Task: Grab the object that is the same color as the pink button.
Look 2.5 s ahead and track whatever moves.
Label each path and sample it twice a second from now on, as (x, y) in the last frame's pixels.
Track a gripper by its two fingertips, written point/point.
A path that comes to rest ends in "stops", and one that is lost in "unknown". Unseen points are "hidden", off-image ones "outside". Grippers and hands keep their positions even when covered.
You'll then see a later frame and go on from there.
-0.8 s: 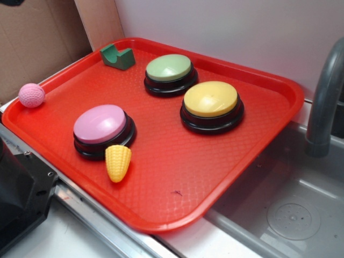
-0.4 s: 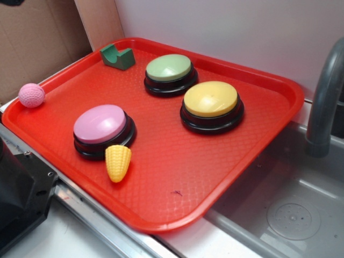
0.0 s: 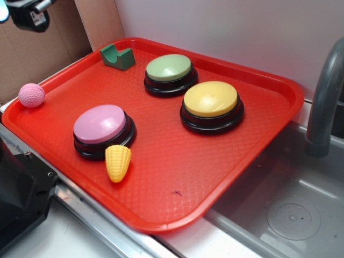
pink dimpled ball: (32, 95) (32, 95) (32, 95) (33, 94) (41, 89) (47, 85)
robot's right gripper: outside/(19, 46) outside/(30, 55) (4, 85)/(37, 66) (6, 105)/(38, 87) (23, 114)/(48, 101) (35, 85)/(58, 78)

